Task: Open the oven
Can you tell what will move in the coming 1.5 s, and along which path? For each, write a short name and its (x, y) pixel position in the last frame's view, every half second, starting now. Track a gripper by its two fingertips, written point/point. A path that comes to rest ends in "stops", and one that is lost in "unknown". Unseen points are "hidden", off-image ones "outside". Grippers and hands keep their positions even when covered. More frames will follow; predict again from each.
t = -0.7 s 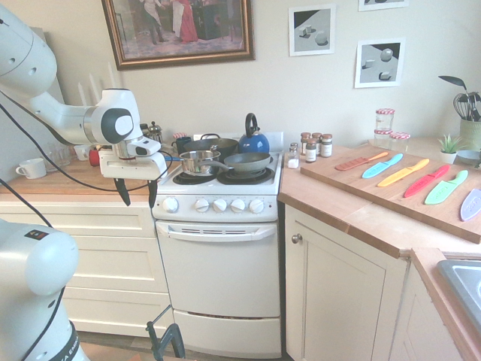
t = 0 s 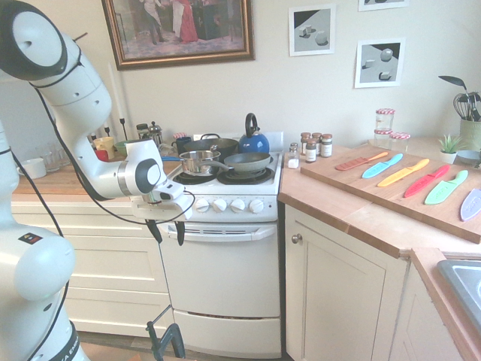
robot gripper: (160, 242)/(180, 245) (179, 233)/(198, 236) (186, 246)/(207, 248) (191, 264)/(215, 265)

